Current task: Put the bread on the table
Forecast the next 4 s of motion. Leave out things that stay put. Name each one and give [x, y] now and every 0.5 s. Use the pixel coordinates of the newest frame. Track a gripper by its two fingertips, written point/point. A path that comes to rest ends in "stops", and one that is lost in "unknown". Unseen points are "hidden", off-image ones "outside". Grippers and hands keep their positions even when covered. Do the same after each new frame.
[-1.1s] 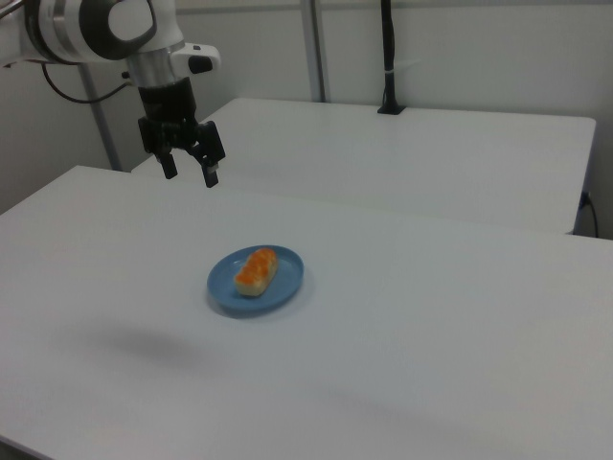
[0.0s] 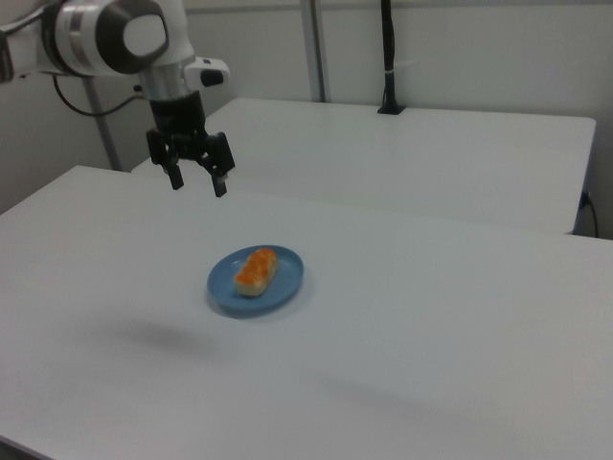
orange-topped bread roll: [256, 272] [256, 272] [256, 272] [281, 279] [311, 286] [341, 294] [353, 299] [361, 303] [361, 303]
gripper: [220, 195]/[181, 189] [253, 235]/[216, 228] [268, 264]/[232, 257] [269, 278]/[243, 274] [276, 267]/[262, 266] [349, 295]/[332, 294] [376, 297]/[341, 297] [337, 244]/[297, 243] [240, 195]/[205, 191]

